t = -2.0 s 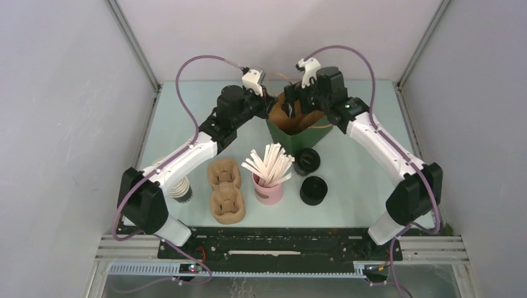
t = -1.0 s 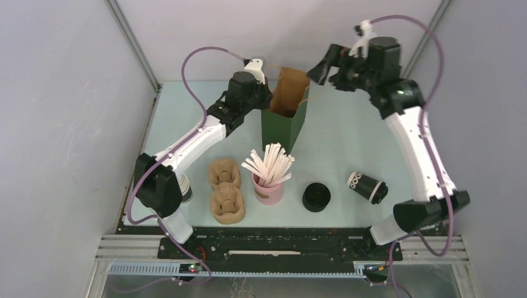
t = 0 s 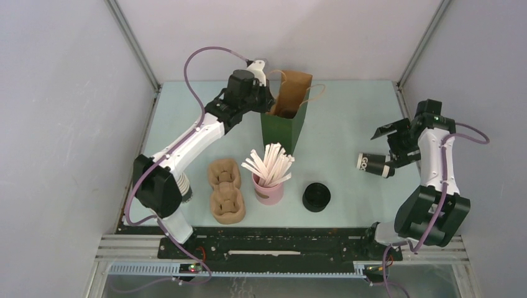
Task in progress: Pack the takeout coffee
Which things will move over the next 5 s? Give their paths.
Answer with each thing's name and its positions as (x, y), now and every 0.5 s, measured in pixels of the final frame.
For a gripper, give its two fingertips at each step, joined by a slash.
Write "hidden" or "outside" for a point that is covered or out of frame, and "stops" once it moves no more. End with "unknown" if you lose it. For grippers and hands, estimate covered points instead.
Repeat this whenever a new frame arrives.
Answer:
green paper bag: (285, 113) (285, 113) (285, 113) (285, 113) (285, 113) (282, 114) (274, 115) (268, 116) stops
black lidded coffee cup: (375, 165) (375, 153) (375, 150) (372, 145) (363, 135) (346, 131) (337, 134) (335, 141) (340, 145) (347, 151) (352, 159)
pink cup of wrapped straws: (268, 178) (268, 178) (268, 178) (268, 178) (268, 178) (268, 178) (268, 178) (265, 179) (259, 182) stops
robot's left gripper: (275, 102)/(275, 102) (273, 102)/(273, 102) (271, 100)/(271, 100) (271, 101)/(271, 101) (272, 101)/(272, 101) (265, 101)/(265, 101) (255, 103)/(255, 103) (245, 101)/(245, 101) stops
robot's right gripper: (373, 141)/(382, 163) (377, 142)/(381, 162) (376, 141)/(381, 160) (372, 137)/(381, 154) (363, 124)/(378, 136) (340, 127)/(359, 132) (325, 131)/(344, 138) (319, 144)/(337, 153) (321, 146)/(339, 155) (326, 146)/(345, 158) (351, 140)/(369, 155)

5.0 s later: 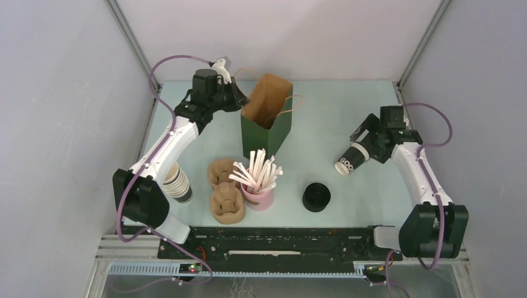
black lidded coffee cup: (352, 159) (353, 161) (347, 157) (340, 153) (326, 146) (310, 142) (310, 145) stops
robot's left gripper: (248, 100)/(248, 100) (248, 101)/(248, 101) (249, 101)/(249, 101) (249, 101)/(249, 101) (248, 100)/(248, 100) (247, 100)/(247, 100) (247, 100)/(247, 100) (247, 100)/(247, 100) (247, 100)/(247, 100) (248, 101)/(248, 101) (260, 99)/(260, 99)
robot's right gripper: (352, 141)/(369, 155) (349, 148)/(366, 161) (348, 156)/(366, 167) (343, 154)/(360, 160) (315, 140)/(331, 142) (301, 143)/(317, 142) (300, 153)/(320, 151) (303, 157)/(324, 156) (312, 162)/(335, 163) (319, 149)/(341, 153) (311, 128)/(328, 135)

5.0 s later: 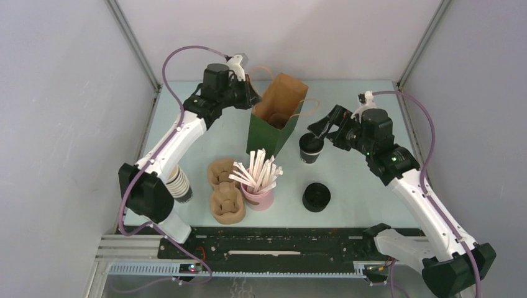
green paper bag: (276, 116) (280, 118) (280, 117) (282, 118) (283, 107) (286, 103) (279, 106) (267, 107) (259, 108) (251, 109) (250, 110)
robot's left gripper: (260, 99)/(260, 99) (265, 102)/(265, 102) (267, 102)/(267, 102) (277, 103)/(277, 103) (269, 94)/(269, 94) (264, 88)/(264, 88) (263, 102)/(263, 102) (248, 92)/(248, 92) (239, 95)/(239, 95) (224, 106)/(243, 101) (230, 104)/(253, 107)
robot's right gripper: (311, 127)/(327, 134) (319, 103)/(333, 115) (316, 102)/(331, 115) (302, 111)/(314, 121) (298, 114)/(298, 114) (303, 103)/(303, 103) (298, 120)/(300, 120) (302, 66)/(322, 76) (327, 116)/(341, 129) (318, 133)/(331, 143) (325, 146)/(334, 154)

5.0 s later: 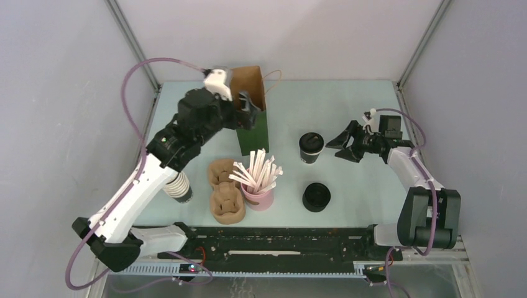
robot's left gripper: (235, 106)/(258, 109) (288, 130)/(304, 139) (290, 137)/(306, 146) (296, 142)/(308, 148) (298, 142)/(310, 148) (298, 140)/(310, 145) (293, 138)/(312, 146) (299, 128)/(320, 137) (299, 132)/(321, 142) (297, 137)/(318, 146) (297, 137)/(318, 147)
robot's right gripper: (326, 145)/(334, 154) (326, 143)/(334, 151) (316, 144)/(325, 153) (316, 142)/(322, 149) (318, 143)/(320, 146) (311, 143)/(317, 149) (317, 138)/(326, 145) (340, 153)/(356, 159) stops

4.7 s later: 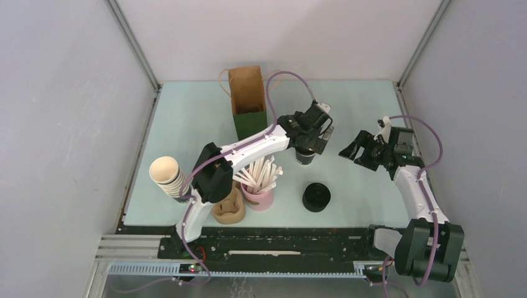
robot's left gripper: (297, 137)/(318, 147) (297, 138)/(318, 147) (298, 138)/(317, 147) (297, 137)/(318, 147) (297, 137)/(317, 147) (300, 127)/(322, 136) (289, 128)/(302, 133) (296, 133)/(303, 136) (297, 138)/(301, 139) stops
robot's right gripper: (341, 153)/(355, 160) (340, 154)/(354, 160) (340, 154)/(353, 160) (340, 154)/(353, 160) (340, 154)/(353, 160) (335, 151)/(347, 158) (320, 148)/(326, 155) (318, 143)/(322, 148) (316, 143)/(317, 146) stops

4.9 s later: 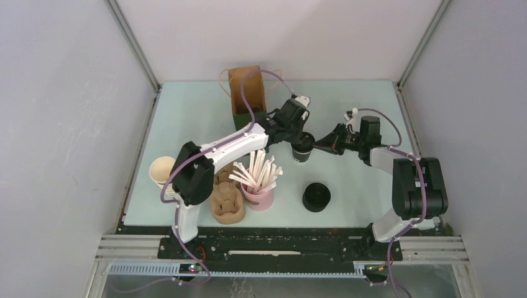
black lidded coffee cup: (302, 147) (299, 143) (297, 141) (296, 140) (297, 140) (299, 142) (300, 143) (300, 143) (299, 143) (298, 141) (295, 138)
robot's left gripper: (295, 137)/(299, 138) (292, 135)/(295, 136) (290, 133)/(293, 134) (289, 132)/(292, 132) (290, 131)/(292, 132) (291, 132)/(295, 133) (290, 131)/(298, 134) (289, 132)/(296, 134) (292, 133)/(296, 134) (290, 131)/(294, 132) (289, 121)/(299, 124)
robot's right gripper: (313, 146)/(313, 146) (310, 143)/(310, 143) (308, 140)/(308, 140) (307, 138)/(307, 138) (306, 136)/(310, 137) (307, 134)/(311, 138) (314, 135)/(321, 139) (310, 140)/(315, 144) (310, 143)/(310, 143) (308, 140)/(309, 140) (307, 123)/(313, 126)

